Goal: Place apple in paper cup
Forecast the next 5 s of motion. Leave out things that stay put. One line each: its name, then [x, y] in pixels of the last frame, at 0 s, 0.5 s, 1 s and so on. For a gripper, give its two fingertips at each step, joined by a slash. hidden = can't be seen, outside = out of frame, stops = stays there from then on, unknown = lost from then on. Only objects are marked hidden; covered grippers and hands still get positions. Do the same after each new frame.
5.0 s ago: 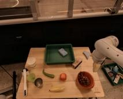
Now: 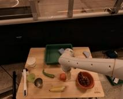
red apple: [63, 77] [63, 76] [63, 76] [62, 76] [62, 76] [62, 76] [62, 76] [62, 75] stops
robot's right gripper: [69, 79]/[62, 67] [69, 79]/[61, 68] [69, 80]/[61, 69] [69, 80]/[61, 71] [68, 80]/[61, 72] [68, 80]/[61, 72] [68, 80]/[61, 73] [66, 78]/[62, 74] [66, 77]/[62, 74] [67, 78]/[60, 72] [67, 78]/[60, 72]

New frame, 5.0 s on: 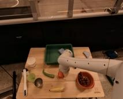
red apple: [61, 75] [58, 73] [56, 72] [53, 71] [50, 69] [47, 68] [45, 67] [42, 65] [39, 64] [37, 62] [34, 61]
robot's right gripper: [67, 78]/[60, 72] [65, 77]/[60, 73] [61, 74]/[58, 72] [57, 71]/[54, 70] [53, 69]/[51, 67] [49, 66]/[48, 66] [45, 65]/[44, 64] [42, 63]/[40, 63] [38, 62]/[37, 62] [36, 61]/[34, 61] [35, 61]/[33, 61]

